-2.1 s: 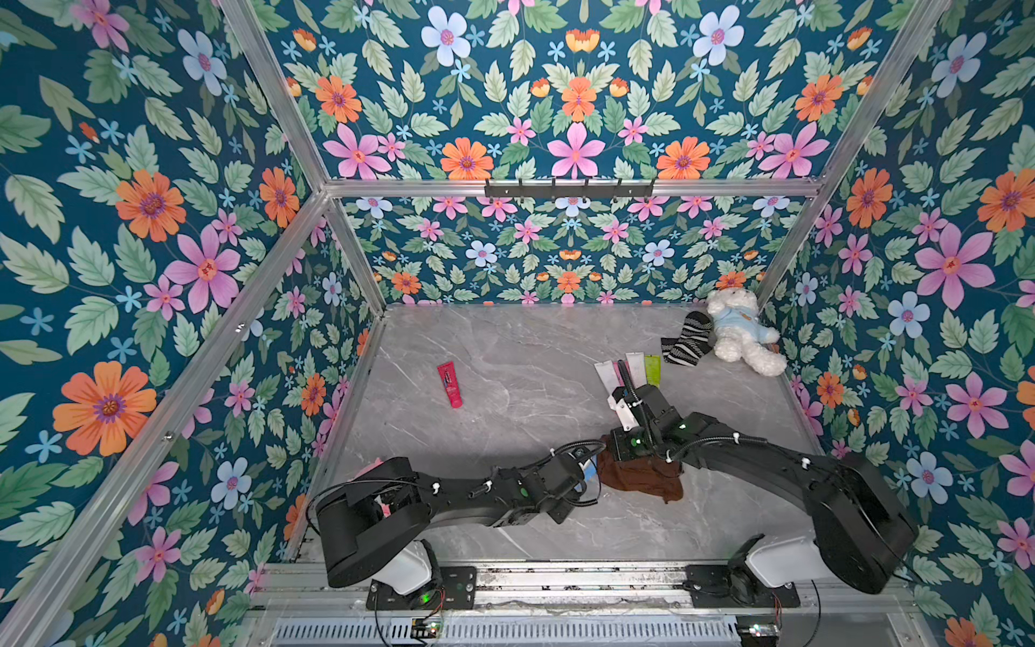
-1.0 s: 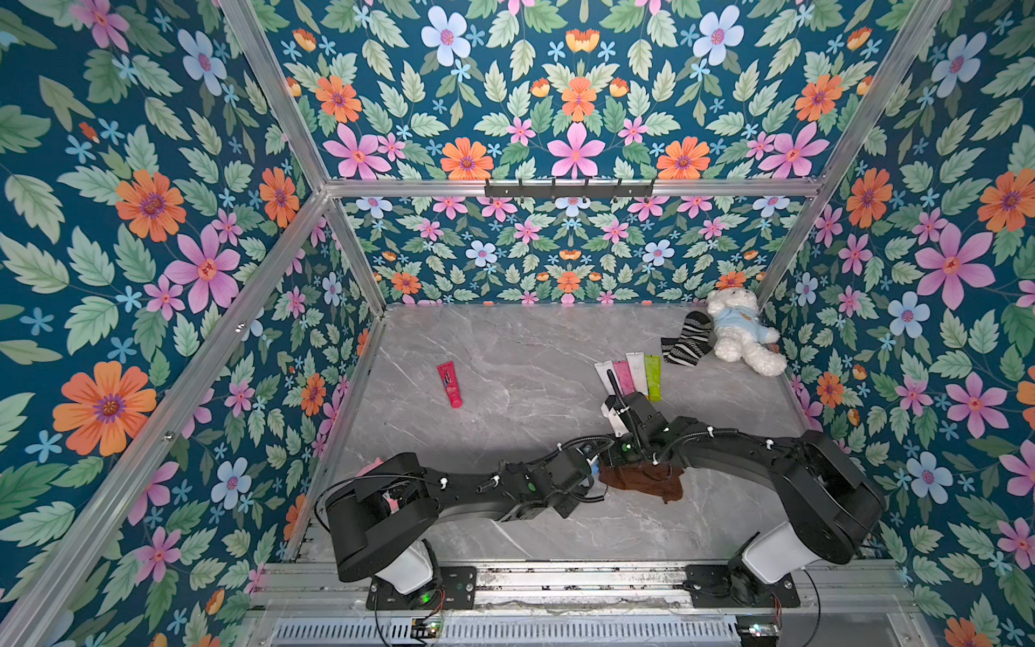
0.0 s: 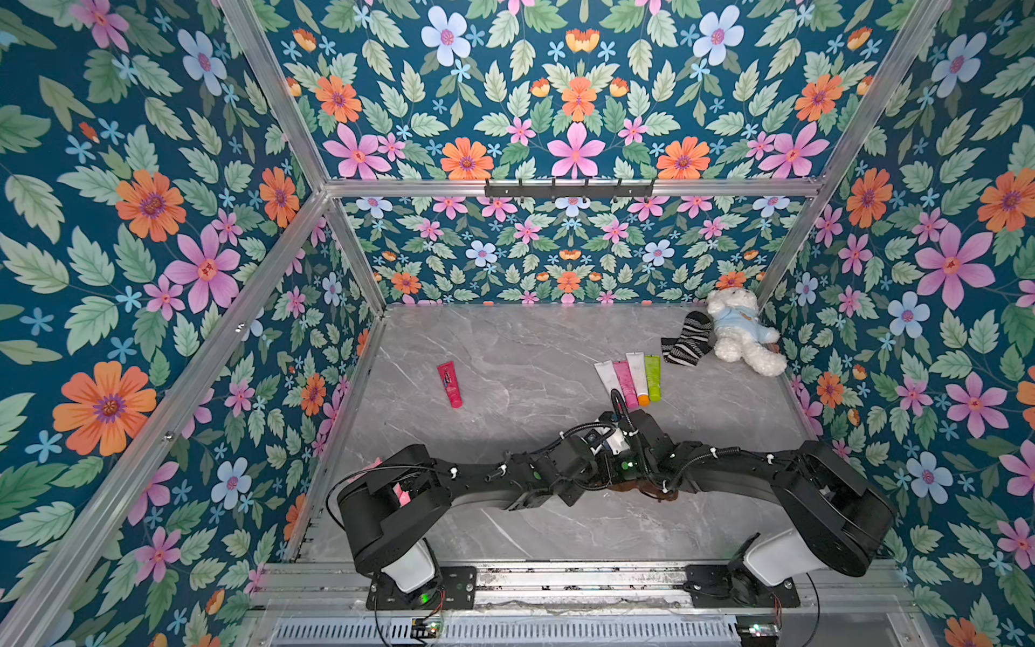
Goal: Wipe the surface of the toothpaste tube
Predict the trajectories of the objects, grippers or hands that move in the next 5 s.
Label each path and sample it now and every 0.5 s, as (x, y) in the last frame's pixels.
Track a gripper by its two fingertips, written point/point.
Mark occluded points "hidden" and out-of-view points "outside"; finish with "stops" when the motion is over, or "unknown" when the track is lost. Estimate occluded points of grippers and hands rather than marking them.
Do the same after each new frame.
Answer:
blue toothpaste tube: (593, 463) (593, 463) (593, 462) (594, 462) (589, 464) (590, 463) (589, 462) (588, 449) (574, 409) (579, 383) (581, 385)
robot's left gripper: (576, 471)/(582, 478) (577, 471)/(583, 478) (575, 472)/(582, 479) (576, 472)/(582, 479) (571, 471)/(578, 478) (573, 474)/(580, 480) (572, 473)/(578, 480) (562, 470)/(570, 476) (551, 433)/(559, 434) (572, 401)/(580, 401) (568, 396)/(592, 394)
robot's right gripper: (589, 470)/(589, 470) (615, 452)/(615, 452) (593, 457)/(593, 457) (611, 455)/(612, 455) (590, 454)/(590, 454) (610, 454)/(611, 454) (593, 455)/(594, 455) (629, 461)/(629, 461) (640, 490)/(640, 490) stops

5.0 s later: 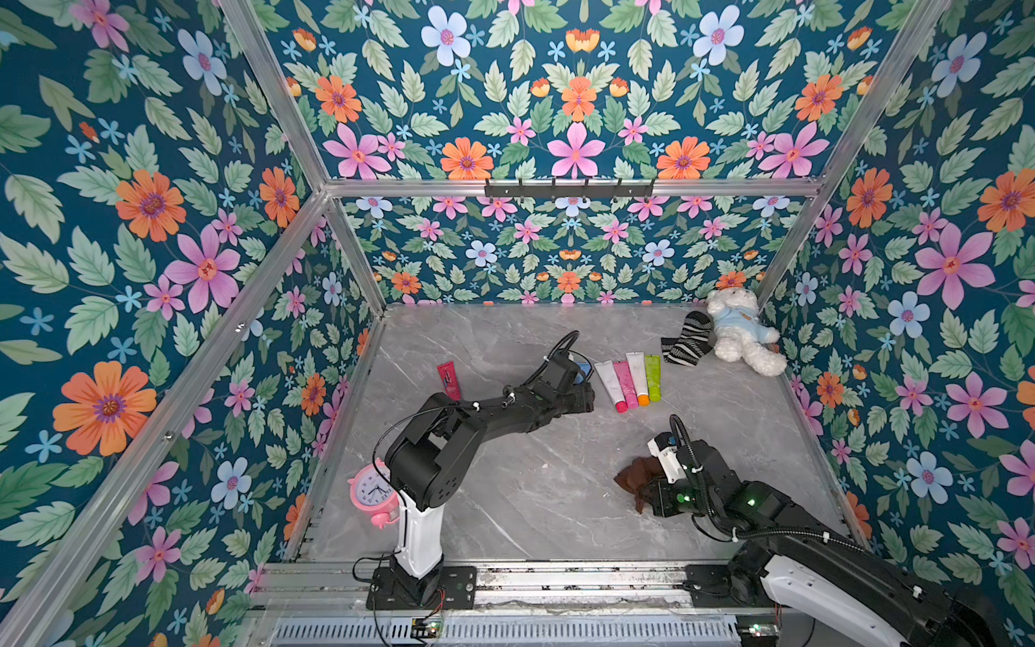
red toothpaste tube: (450, 383) (450, 383) (450, 383) (450, 383) (450, 383) hidden hidden hidden (573, 445) (605, 495) hidden
robot's left gripper: (568, 396)/(592, 394) (571, 391)/(596, 390) (587, 389)/(611, 389) (587, 392)/(610, 393) (482, 380)/(513, 376) (438, 402)/(465, 394) (450, 403)/(464, 399) (493, 410)/(503, 409) (573, 488)/(582, 495) (581, 505)/(588, 514) (578, 508)/(585, 517)
robot's right gripper: (639, 492)/(639, 492) (639, 491)/(639, 491) (638, 491)/(638, 491) (638, 491)/(638, 491) (638, 490)/(638, 490) (637, 492)/(638, 492) (637, 492)/(637, 492) (640, 488)/(640, 488) (637, 471)/(637, 471) (626, 475)/(626, 475) (598, 490)/(598, 490)

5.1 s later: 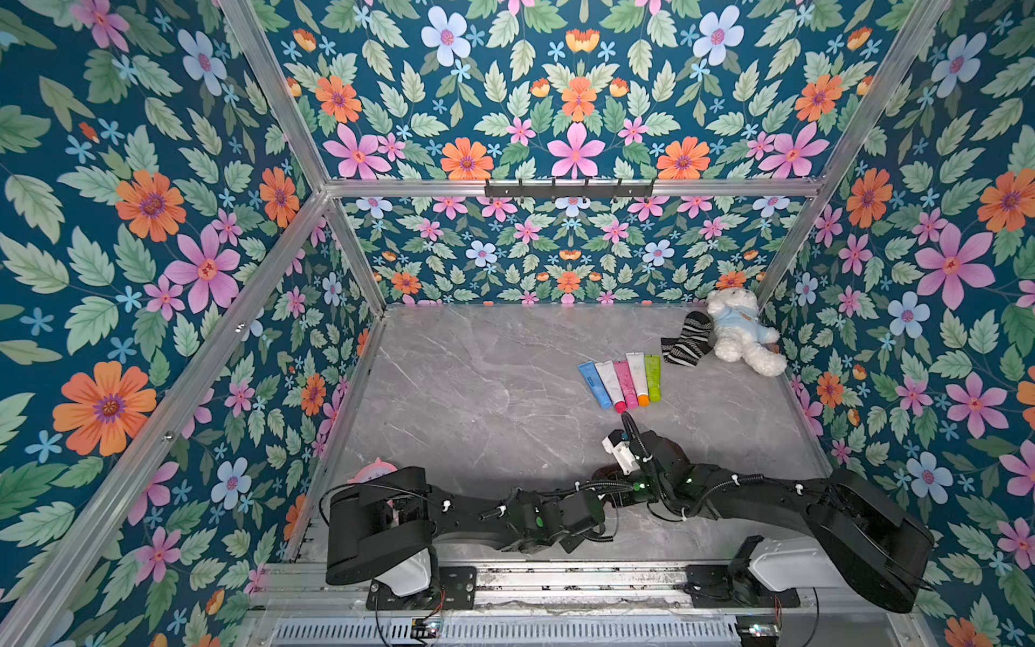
brown cloth: (640, 469) (631, 474) (634, 470) (634, 470) (628, 477) stops
robot's right gripper: (596, 491)/(596, 491) (609, 481)/(609, 481) (601, 493)/(601, 493) (600, 486)/(600, 486) (613, 485)/(613, 485) (588, 490)/(588, 490) (611, 477)/(611, 477) (590, 480)/(590, 480) (587, 478)/(587, 478) (600, 476)/(600, 475) (587, 485)/(587, 485)

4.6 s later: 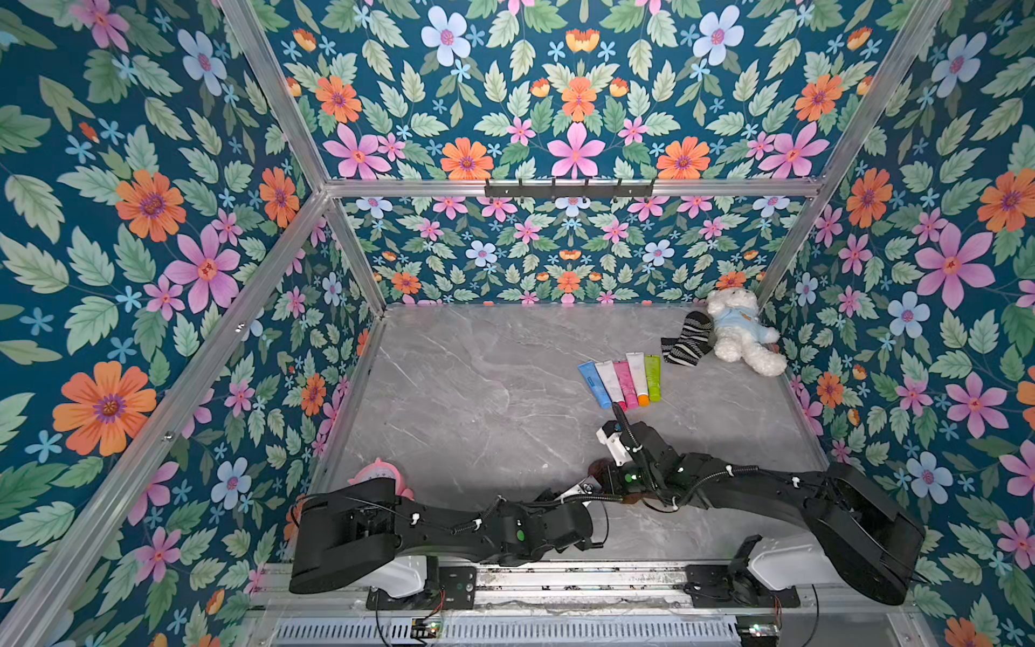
red toothpaste tube: (585, 487) hidden (587, 485) (589, 485) (591, 484) (583, 473) stops
brown cloth: (619, 479) (621, 480) (632, 479) (634, 479) (636, 480) (643, 480) stops
robot's left gripper: (568, 500)/(575, 509) (566, 500)/(573, 509) (566, 499)/(574, 508) (567, 501)/(574, 510) (564, 503)/(571, 512) (563, 492)/(572, 500) (565, 481)/(575, 486) (565, 455)/(588, 462) (565, 461)/(578, 463) (575, 467)/(586, 470) (585, 471)/(585, 471)
robot's right gripper: (592, 480)/(592, 480) (590, 482)/(590, 482) (601, 472)/(601, 472) (600, 474)/(600, 474) (586, 483)/(586, 483) (630, 474)/(630, 474) (652, 475)/(652, 475) stops

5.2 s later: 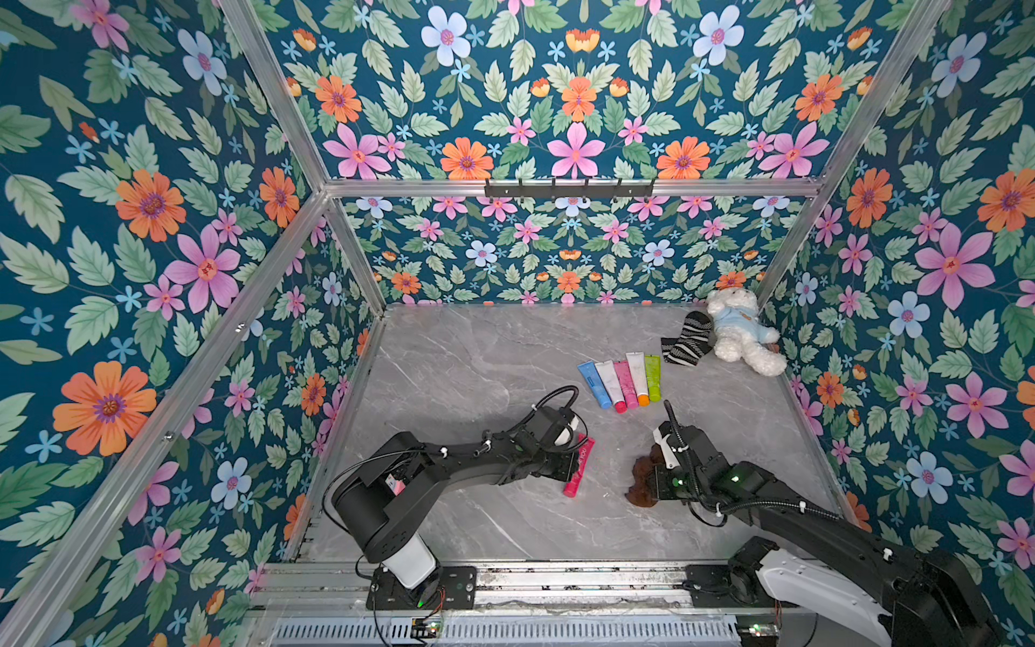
red toothpaste tube: (577, 466) (519, 451) (524, 451) (529, 450) (529, 450) (529, 452) (553, 455) (588, 479) (590, 488) stops
robot's left gripper: (576, 467)/(577, 467) (514, 450)/(514, 450) (520, 452)/(521, 452) (542, 455)/(552, 462) (506, 457)/(536, 465) (514, 469)/(533, 473) (528, 475)/(536, 478) (566, 497)/(574, 504) stops
robot's right gripper: (647, 480)/(647, 480) (646, 480)/(646, 480) (645, 481)/(645, 481) (645, 481)/(645, 481) (644, 481)/(644, 481) (644, 481)/(644, 481) (642, 481)/(642, 481) (618, 475)/(618, 475) (608, 470)/(608, 470) (592, 477)/(592, 477) (598, 482)/(598, 482)

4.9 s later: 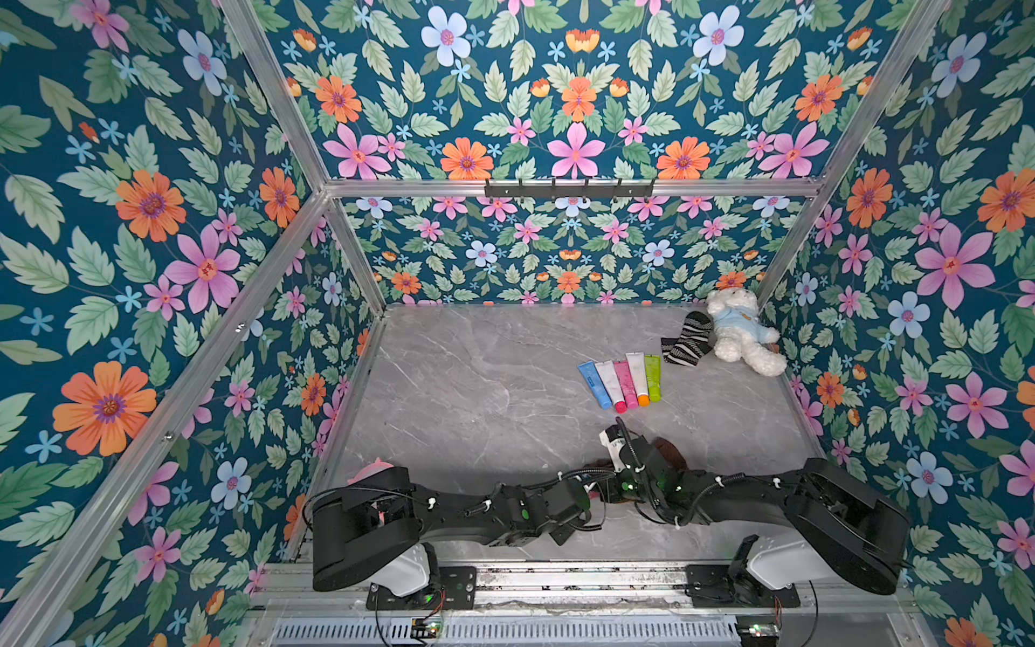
brown cloth: (640, 466) (628, 478) (629, 482) (621, 487) (617, 490) (615, 491) (615, 492) (619, 492) stops
robot's right gripper: (592, 480)/(592, 480) (613, 478)/(613, 478) (605, 475)/(605, 475) (581, 495)/(581, 495) (605, 473)/(605, 473) (588, 489)/(588, 489) (605, 477)/(605, 477) (583, 490)/(583, 490) (607, 474)/(607, 474) (585, 483)/(585, 483) (604, 470)/(604, 470)

